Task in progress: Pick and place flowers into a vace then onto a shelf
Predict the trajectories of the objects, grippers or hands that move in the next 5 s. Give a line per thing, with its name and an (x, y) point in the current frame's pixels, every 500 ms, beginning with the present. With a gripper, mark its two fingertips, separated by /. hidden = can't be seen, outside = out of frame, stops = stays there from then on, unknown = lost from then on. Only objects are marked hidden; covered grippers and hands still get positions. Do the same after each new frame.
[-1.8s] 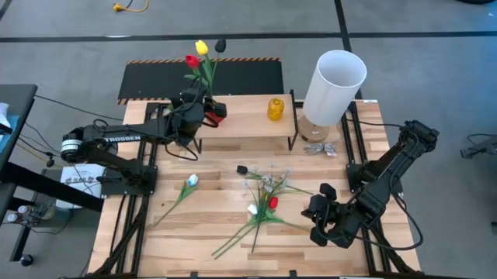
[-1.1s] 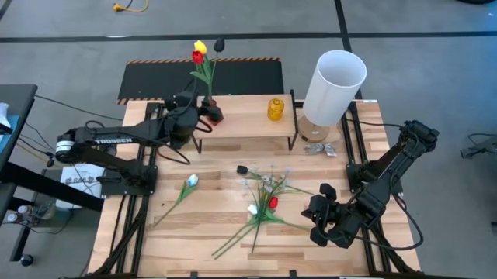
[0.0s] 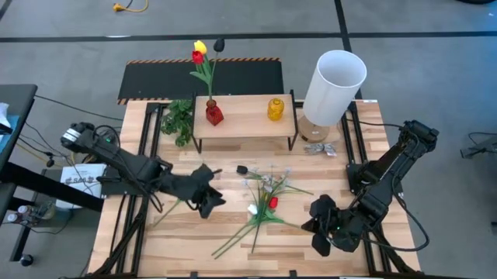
white flower bunch: (264, 198) (264, 198) (264, 198) (264, 198) (264, 198) (263, 198) (261, 196) (255, 193) (251, 191) (256, 195) (258, 197)
robot's left gripper: (223, 195)/(226, 201) (213, 203)/(216, 209) (204, 216)/(206, 224) (201, 226)/(203, 232) (203, 224)/(204, 231) (203, 224)/(204, 231) (203, 223)/(205, 230) (204, 222)/(205, 229) (207, 219)/(208, 225) (208, 207)/(209, 210) (216, 261)/(216, 261)
robot's right gripper: (302, 228)/(302, 228) (283, 231)/(283, 231) (264, 218)/(269, 217) (265, 206)/(271, 206) (264, 204)/(269, 204) (260, 206)/(266, 206) (260, 204)/(261, 204) (257, 205)/(257, 205) (254, 207)/(254, 207) (262, 214)/(262, 214) (263, 216)/(264, 216)

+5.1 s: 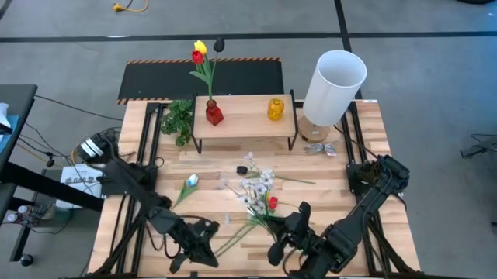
white flower bunch: (259, 197) (272, 195) (268, 185) (265, 185) (263, 185) (262, 185) (263, 182) (264, 178) (263, 174) (262, 174) (260, 172)
robot's left gripper: (219, 266)/(219, 266) (246, 231)/(246, 231) (243, 202)/(243, 202) (257, 220)/(258, 225) (266, 210)/(268, 217) (273, 207)/(274, 214) (271, 202)/(272, 209) (270, 198)/(271, 205) (269, 195)/(271, 201) (270, 197)/(270, 198) (269, 196)/(269, 196)
robot's right gripper: (265, 218)/(265, 218) (276, 216)/(276, 216) (269, 203)/(269, 203) (269, 202)/(269, 202) (268, 204)/(268, 204) (264, 204)/(264, 204) (266, 197)/(266, 197) (267, 194)/(267, 194) (266, 192)/(266, 192) (266, 192)/(266, 192) (261, 204)/(266, 198)

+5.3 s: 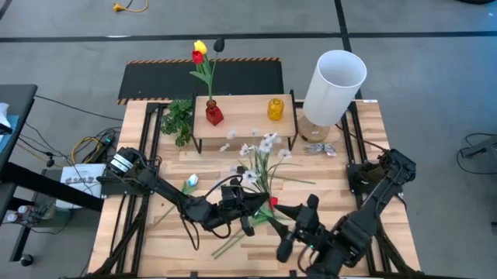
white flower bunch: (262, 169) (268, 168) (283, 184) (288, 195) (285, 199) (280, 166) (278, 159) (276, 158) (273, 155) (271, 152) (268, 148)
robot's left gripper: (269, 194)/(269, 194) (269, 191)/(269, 191) (275, 203)/(275, 203) (275, 216)/(275, 216) (267, 226)/(267, 226) (277, 188)/(277, 188) (273, 188)/(273, 188) (272, 187)/(272, 187) (272, 188)/(272, 188) (270, 181)/(270, 181) (266, 172)/(266, 172)
robot's right gripper: (267, 215)/(273, 206) (282, 241)/(285, 233) (283, 235)/(287, 228) (285, 230)/(288, 224) (286, 230)/(289, 224) (280, 217)/(284, 211) (292, 194)/(293, 193) (323, 230)/(323, 230) outside outside (279, 201)/(279, 201)

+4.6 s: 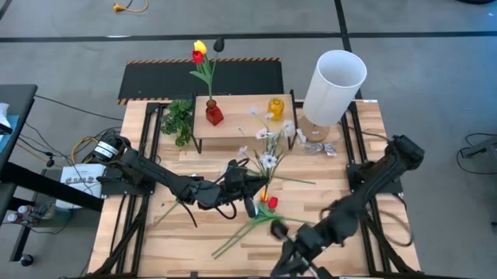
white flower bunch: (271, 152) (267, 148) (265, 146) (269, 148) (273, 151) (277, 151) (288, 155) (289, 146) (287, 134) (285, 123) (280, 121)
robot's left gripper: (269, 178)/(269, 178) (265, 171)/(265, 171) (265, 171)/(265, 171) (268, 175)/(268, 175) (269, 179)/(269, 179) (269, 177)/(270, 179) (263, 166)/(269, 174) (254, 157)/(262, 165) (250, 158)/(258, 166) (248, 153)/(257, 160) (251, 147)/(259, 155)
robot's right gripper: (271, 276)/(271, 276) (282, 188)/(282, 188) (266, 180)/(270, 174) (262, 171)/(271, 161) (264, 167)/(267, 164) (266, 166)/(266, 166) (278, 170)/(278, 170) (287, 158)/(287, 158) (279, 140)/(279, 140) (276, 131)/(276, 131) (272, 128)/(272, 128)

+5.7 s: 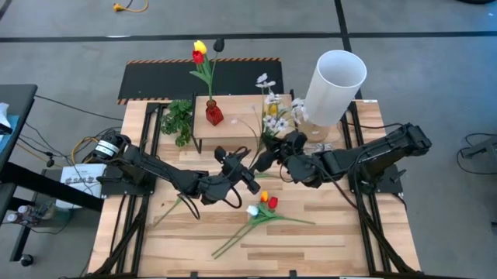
white flower bunch: (272, 122) (271, 123) (270, 125) (269, 126) (267, 126) (268, 126) (269, 126) (269, 126) (269, 126) (268, 126) (261, 119)
robot's left gripper: (252, 150)/(260, 158) (254, 151)/(262, 159) (258, 154)/(261, 157) (261, 156)/(263, 159) (260, 152)/(265, 159) (264, 153)/(266, 156) (262, 152)/(264, 155) (262, 152)/(264, 155) (263, 153)/(264, 154) (264, 157)/(264, 157) (259, 150)/(259, 150)
robot's right gripper: (262, 134)/(262, 134) (260, 137)/(260, 137) (260, 138)/(260, 138) (260, 139)/(260, 139) (261, 140)/(261, 140) (261, 140)/(261, 140) (262, 139)/(262, 139) (262, 139)/(262, 139) (262, 139)/(262, 138) (258, 145)/(263, 141) (271, 168)/(279, 160)

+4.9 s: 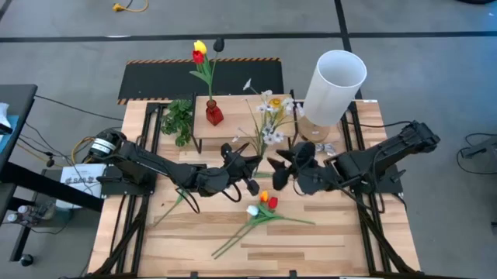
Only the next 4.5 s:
white flower bunch: (267, 127) (230, 95) (202, 83) (196, 85) (201, 91) (206, 96) (200, 92) (191, 85) (181, 77) (177, 72)
robot's left gripper: (262, 155)/(262, 155) (235, 126)/(235, 126) (215, 112)/(215, 112) (214, 121)/(214, 121) (239, 152)/(239, 152) (228, 134)/(228, 134) (222, 118)/(222, 118) (212, 113)/(212, 113) (206, 98)/(206, 98) (199, 84)/(200, 84)
robot's right gripper: (268, 159)/(276, 153) (284, 195)/(289, 186) (292, 200)/(297, 191) (292, 200)/(296, 192) (294, 204)/(298, 195) (296, 208)/(299, 200) (293, 215)/(296, 207) (294, 218)/(296, 211) (293, 216)/(295, 209) (291, 214)/(294, 207)

